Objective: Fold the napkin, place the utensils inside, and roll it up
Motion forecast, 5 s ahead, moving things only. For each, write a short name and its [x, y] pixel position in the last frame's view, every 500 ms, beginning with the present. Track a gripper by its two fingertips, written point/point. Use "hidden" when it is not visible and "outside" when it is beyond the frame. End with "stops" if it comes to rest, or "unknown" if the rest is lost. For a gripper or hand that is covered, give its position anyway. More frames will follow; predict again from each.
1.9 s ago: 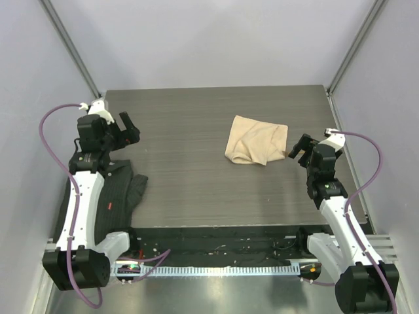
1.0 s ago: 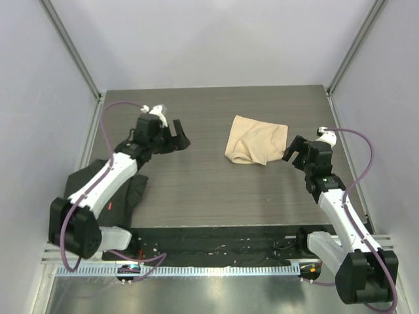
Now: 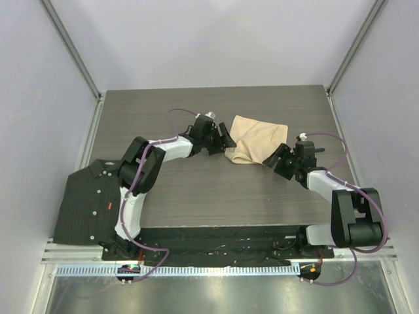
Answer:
beige cloth napkin: [256, 141] [256, 141] [256, 141] [251, 146] [239, 163] [237, 168] stops
robot's left gripper: [224, 150]/[236, 145] [221, 153]/[235, 150] [222, 157]/[235, 153] [229, 163]/[230, 163] [217, 193]/[227, 193] [187, 157]/[205, 156] [200, 146]/[213, 149] [201, 151]/[212, 154] [203, 151]/[212, 153] [201, 149]/[211, 150] [209, 150]/[212, 150]
robot's right gripper: [264, 162]/[275, 170] [261, 159]/[270, 166] [258, 159]/[265, 165] [261, 159]/[261, 159] [259, 164]/[259, 164] [268, 169]/[268, 169] stops

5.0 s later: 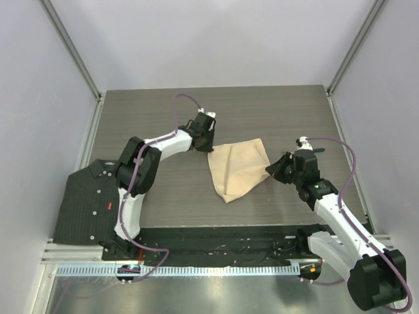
beige cloth napkin: [238, 168] [235, 158] [224, 115] [228, 153] [226, 168] [225, 169] [225, 169] [225, 169] [230, 162] [236, 130] [221, 146]
robot's left gripper: [210, 150]/[212, 150] [205, 136]/[206, 136] [153, 92]/[153, 92] [164, 110]/[164, 110] [165, 147]/[181, 141] [170, 158]/[181, 154] [176, 162]/[186, 159] [177, 164]/[183, 163] [183, 152]/[184, 152] [141, 90]/[141, 90] [155, 78]/[155, 77]
robot's right gripper: [268, 169]/[268, 169] [269, 149]/[269, 149] [307, 96]/[307, 96] [300, 99]/[300, 99] [278, 134]/[278, 134] [274, 142]/[274, 142] [274, 143]/[274, 143] [274, 142]/[274, 142] [279, 135]/[279, 135] [333, 87]/[333, 87] [298, 73]/[298, 73]

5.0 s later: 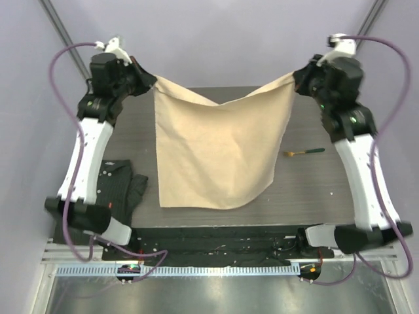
beige cloth napkin: [221, 147] [214, 86] [219, 98] [222, 149] stops
robot's left gripper: [155, 78]/[155, 78] [150, 44]/[150, 44] [154, 125]/[154, 125] [139, 173]/[159, 165] [136, 150]/[157, 144] [135, 150]/[157, 145] [136, 154]/[157, 148] [136, 154]/[158, 149] stops
robot's right gripper: [297, 73]/[297, 73] [283, 44]/[283, 44] [286, 118]/[286, 118] [281, 156]/[297, 163] [279, 176]/[293, 184] [285, 191]/[294, 197] [284, 190]/[291, 195] [284, 186]/[291, 191] [283, 187]/[290, 191] [286, 189]/[286, 189] [264, 166]/[264, 166]

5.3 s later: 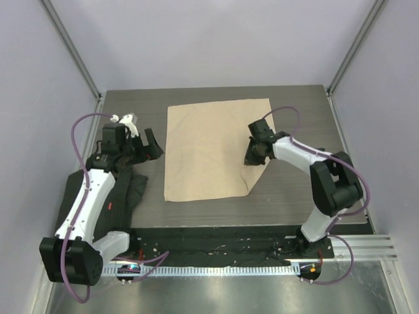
beige cloth napkin: [219, 148] [218, 148] [218, 148] [218, 148] [218, 148] [217, 147] [215, 146] [207, 141] [205, 139] [204, 137] [203, 136]
robot's left gripper: [143, 156]/[163, 151] [187, 160]/[206, 159] [225, 162]/[238, 164] [227, 164]/[236, 165] [230, 164]/[235, 164] [235, 164]/[235, 164] [221, 149]/[221, 149] [191, 128]/[191, 128] [184, 122]/[184, 122] [178, 110]/[178, 110] [176, 110]/[176, 110]
robot's right gripper: [246, 164]/[246, 164] [235, 152]/[245, 155] [278, 149]/[287, 154] [278, 158]/[288, 163] [278, 160]/[287, 166] [278, 162]/[287, 168] [277, 162]/[287, 168] stops

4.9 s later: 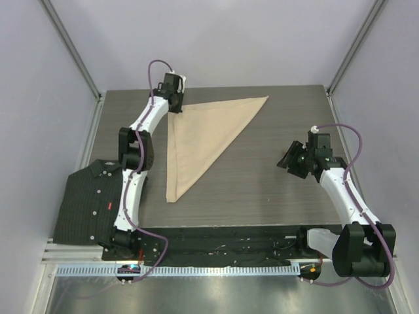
robot's left gripper: [176, 111]/[177, 111] [172, 106]/[173, 106] [172, 106]/[172, 106] [171, 106]/[171, 106] [170, 105]/[170, 105] [159, 102]/[178, 104] [151, 88]/[174, 88] [150, 134]/[173, 132] [147, 136]/[170, 134] [148, 136]/[171, 135] [150, 137]/[173, 136]
robot's right gripper: [278, 165]/[288, 170] [278, 166]/[288, 171] [277, 167]/[287, 173] [277, 167]/[287, 173] [277, 168]/[286, 174] [276, 167]/[287, 173] [288, 152]/[298, 159] [306, 150]/[315, 159] [313, 146]/[322, 155] [311, 148]/[319, 156] [312, 145]/[319, 152]

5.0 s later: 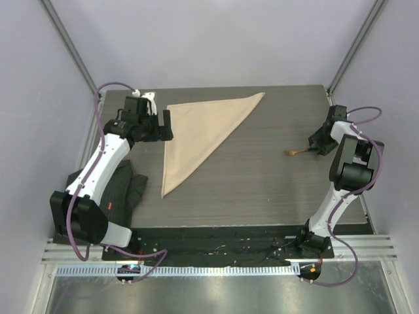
gold fork with green handle: [305, 150] [309, 152] [260, 143] [216, 134] [214, 131] [216, 135] stops
robot's right gripper: [311, 146]/[319, 153] [315, 147]/[315, 147] [255, 139]/[256, 140] [221, 126]/[223, 127] [220, 123]/[221, 124] [222, 128]/[223, 129] [220, 125]/[225, 129] [216, 113]/[222, 118] [249, 113]/[254, 118] [248, 115]/[253, 121] [248, 114]/[250, 117]

